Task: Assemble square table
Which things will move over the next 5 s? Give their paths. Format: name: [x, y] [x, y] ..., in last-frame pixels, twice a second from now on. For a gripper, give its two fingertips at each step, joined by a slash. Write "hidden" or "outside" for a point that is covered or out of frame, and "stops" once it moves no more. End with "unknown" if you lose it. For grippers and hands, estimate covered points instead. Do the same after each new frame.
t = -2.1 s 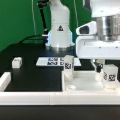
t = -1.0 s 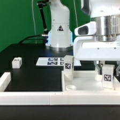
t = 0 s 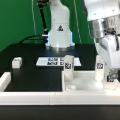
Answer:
gripper: [110, 74]/[114, 77] [103, 73]/outside [101, 73]/outside [103, 75]/[119, 75] [106, 74]/[116, 76] [112, 74]/[115, 77] [113, 74]/[114, 78] [105, 73]/[119, 79] [97, 74]/[119, 76] [102, 75]/[114, 77] [105, 75]/[113, 77]

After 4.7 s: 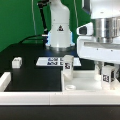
gripper: [104, 75]/[113, 77] [106, 75]/[112, 77] [111, 75]/[110, 78] [109, 74]/[107, 79] [99, 65]/[97, 70] [89, 57]/[87, 61] [88, 58]/[87, 61] [50, 53]/[55, 54] [47, 54]/[58, 54] [27, 60]/[43, 60] [20, 63]/[38, 62]

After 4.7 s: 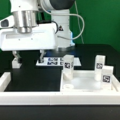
white tagged table leg: [17, 63] [17, 63] [17, 63] [17, 63] [17, 63] [17, 63] [17, 63] [18, 61] [19, 57] [21, 54] [22, 45]
gripper: [21, 63]/[38, 63] [18, 63]/[37, 62] [6, 64]/[23, 63] [8, 66]/[24, 65] [7, 64]/[23, 64] [7, 62]/[22, 62] [8, 64]/[23, 63] [12, 63]/[22, 62] [14, 63]/[20, 62] [17, 54]/[24, 53] [18, 45]/[25, 45]

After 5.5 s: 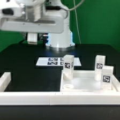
white tagged table leg: [32, 38] [39, 39] [53, 47] [61, 48] [61, 53] [64, 63] [69, 69] [69, 73] [69, 76] [68, 77] [68, 77]
gripper: [27, 39]/[35, 40] [35, 39]/[43, 39] [51, 47]/[60, 48] [61, 46]/[70, 47] [54, 51]/[64, 52] [62, 64]/[72, 65] [63, 67]/[73, 67] [65, 71]/[75, 72] [65, 75]/[74, 76] [59, 75]/[80, 76] [58, 75]/[80, 76]

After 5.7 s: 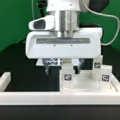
white tagged table leg: [106, 78] [104, 78] [104, 78] [106, 75] [109, 78] stops
white tagged table leg: [68, 77] [66, 76] [65, 76] [70, 76] [71, 77] stops
white square tabletop: [86, 82] [85, 82] [84, 82] [84, 81] [89, 82] stops
white tagged table leg: [66, 67] [66, 67] [65, 67] [62, 67] [69, 68] stops
white tagged table leg: [97, 67] [97, 68] [96, 68] [92, 66] [100, 68] stops
gripper: [52, 73]/[75, 73] [51, 74]/[73, 74] [58, 74]/[68, 75] [63, 74]/[70, 76] [66, 73]/[66, 76] [66, 71]/[76, 77] [64, 72]/[84, 75] [68, 73]/[83, 74] [68, 73]/[75, 75] [73, 73]/[74, 76] [73, 72]/[81, 78]

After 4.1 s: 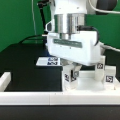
white tagged table leg: [109, 78] [109, 78] [109, 78] [109, 78] [109, 78] [109, 78] [107, 79] [107, 78] [108, 78] [109, 78] [109, 78]
white tagged table leg: [71, 77] [72, 78] [71, 78] [71, 78] [73, 78] [71, 78] [68, 78] [69, 78] [70, 78] [70, 78] [71, 78]
white square tabletop: [89, 82] [89, 82] [89, 82] [89, 82] [89, 82] [89, 82] [86, 82] [87, 82] [87, 82] [89, 82] [89, 82]
gripper: [68, 73]/[74, 76] [74, 73]/[74, 76] [70, 73]/[83, 78] [64, 74]/[84, 76] [69, 74]/[79, 76] [70, 74]/[75, 77] [71, 75]/[70, 78] [67, 74]/[75, 78] [61, 75]/[81, 77] [66, 76]/[76, 77] [69, 75]/[73, 78]

